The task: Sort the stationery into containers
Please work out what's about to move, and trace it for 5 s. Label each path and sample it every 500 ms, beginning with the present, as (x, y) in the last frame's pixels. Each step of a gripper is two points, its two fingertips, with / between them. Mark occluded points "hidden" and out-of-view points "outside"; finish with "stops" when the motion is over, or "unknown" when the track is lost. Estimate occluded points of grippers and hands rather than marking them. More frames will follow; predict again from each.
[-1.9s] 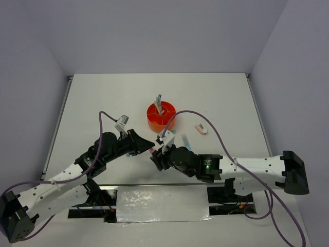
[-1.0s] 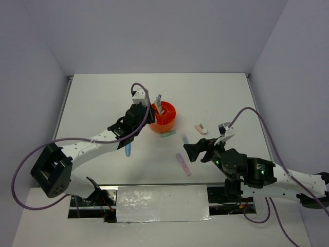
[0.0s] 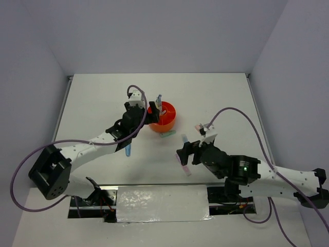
robot's left gripper: (142, 110)/(158, 110) (125, 116)/(142, 117) (111, 133)/(128, 136) (109, 136)/(126, 140) stops
robot's right gripper: (177, 150)/(194, 144) (177, 157)/(191, 153) (170, 145)/(182, 145) (178, 132)/(185, 138) (177, 129)/(181, 134) (177, 130)/(180, 135) (177, 127)/(180, 131) (175, 126)/(177, 130) (175, 131)/(177, 134) (176, 130)/(178, 133) (177, 127)/(177, 128)

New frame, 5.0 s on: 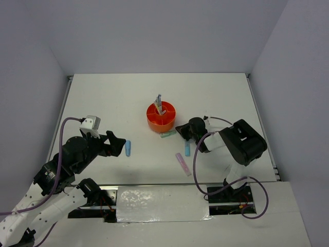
small green translucent case: (168, 134) (167, 134) (159, 139) hidden hidden hidden hidden (151, 143) (150, 144) (150, 142) (150, 132)
robot's left gripper: (108, 136)/(125, 139) (108, 136)/(125, 139) (108, 136)/(125, 139) (108, 136)/(125, 140) (107, 136)/(124, 140) (107, 136)/(124, 140) (107, 137)/(124, 140) (120, 141)/(135, 141) (137, 140)/(148, 138) (146, 141)/(148, 140) (148, 121)/(149, 121)
robot's right gripper: (177, 127)/(177, 128) (175, 129)/(175, 129) (162, 147)/(162, 147) (155, 145)/(159, 147) (147, 144)/(157, 145) (154, 145)/(162, 145) (154, 143)/(159, 143) (152, 148)/(156, 147) (149, 150)/(153, 148) (148, 150)/(152, 147) (163, 141)/(178, 134)

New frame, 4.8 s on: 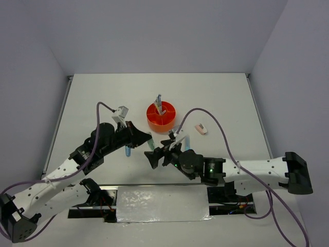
small green translucent case: (151, 141) (152, 123) (154, 112) (154, 119) (154, 122) stops
small blue translucent case: (128, 148) (128, 148) (128, 148) (128, 148) hidden hidden hidden hidden hidden (147, 148) (147, 138)
robot's left gripper: (150, 135)/(150, 135) (150, 112)/(150, 112) (152, 106)/(153, 106) (145, 111)/(157, 111) (113, 107)/(130, 101) (81, 132)/(100, 127) (82, 135)/(102, 131) (88, 136)/(106, 132) (129, 146)/(141, 141) (144, 143)/(149, 140) (149, 134)/(150, 134)
robot's right gripper: (145, 151)/(160, 141) (185, 138)/(198, 135) (186, 143)/(200, 139) (183, 144)/(198, 140) (148, 152)/(166, 145) (117, 152)/(131, 147) (126, 152)/(135, 149) (133, 150)/(137, 149) (150, 154)/(153, 152) (149, 152)/(152, 149) (146, 152)/(162, 142)

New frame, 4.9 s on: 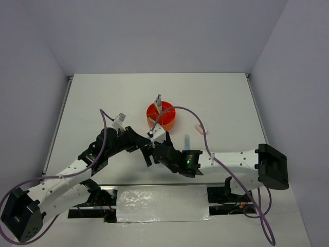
small blue translucent case: (147, 146) (150, 116) (150, 116) (153, 118) (154, 119) (154, 119) (154, 119) (154, 119) hidden hidden hidden
pink and white mini stapler: (201, 129) hidden (201, 129) (201, 129) (201, 129) (201, 129) (201, 129) (197, 130) (177, 134) (176, 137) hidden
robot's left gripper: (148, 141)/(149, 140) (146, 110)/(148, 110) (146, 108)/(148, 107) (143, 111)/(154, 107) (135, 111)/(150, 107) (122, 129)/(137, 133) (122, 137)/(137, 143) (132, 132)/(145, 135) (166, 128)/(177, 131) (173, 127)/(180, 128) (176, 130)/(180, 132)
robot's right gripper: (144, 153)/(158, 144) (170, 141)/(187, 136) (184, 144)/(201, 141) (186, 145)/(203, 142) (190, 137)/(207, 138) (192, 128)/(208, 127) (198, 131)/(208, 130) (196, 126)/(201, 125) (172, 141)/(177, 137) (173, 142)/(178, 138) (173, 138)/(178, 135)

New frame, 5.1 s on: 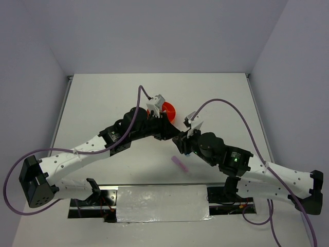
pink and white mini stapler: hidden (178, 116) hidden hidden hidden hidden hidden (168, 110) stops
pink-purple highlighter: (181, 166) (181, 166) (181, 166) (181, 166) (181, 166) (181, 166) (181, 166) (181, 166) (181, 166) (180, 165) (172, 159)
robot's left gripper: (176, 130)/(180, 132) (174, 111)/(179, 112) (172, 92)/(178, 91) (169, 95)/(175, 94) (167, 97)/(172, 96) (162, 101)/(173, 99) (161, 98)/(179, 95) (131, 111)/(151, 110) (117, 136)/(135, 139) (127, 143)/(143, 146) (144, 148)/(157, 150)
robot's right gripper: (173, 138)/(178, 135) (186, 134)/(203, 129) (199, 133)/(217, 133) (198, 137)/(215, 135) (195, 139)/(212, 137) (194, 139)/(211, 137) (189, 139)/(207, 137) (180, 149)/(193, 148) (175, 161)/(186, 157) (179, 166)/(183, 164) (168, 159)/(172, 157)

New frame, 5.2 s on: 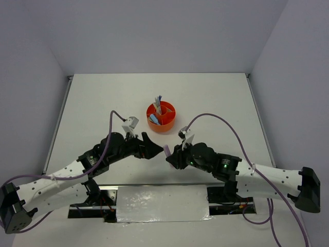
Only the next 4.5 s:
pink-purple highlighter: (169, 156) (171, 156) (173, 152) hidden hidden hidden (167, 117) stops
light blue highlighter: hidden hidden hidden hidden (187, 145) (187, 145) hidden hidden (161, 151) (160, 149)
robot's left gripper: (151, 146)/(163, 148) (165, 145)/(172, 147) (171, 143)/(174, 144) (170, 116)/(174, 118) (168, 105)/(171, 108) (163, 105)/(176, 116) (145, 98)/(163, 103) (125, 121)/(142, 126) (141, 132)/(154, 136) (151, 140)/(162, 143)
robot's right gripper: (167, 158)/(170, 156) (168, 157)/(171, 154) (169, 155)/(173, 152) (189, 146)/(203, 144) (190, 149)/(205, 146) (186, 150)/(202, 147) (185, 151)/(197, 150) (184, 150)/(189, 150) (172, 152)/(175, 150) (162, 158)/(165, 155)

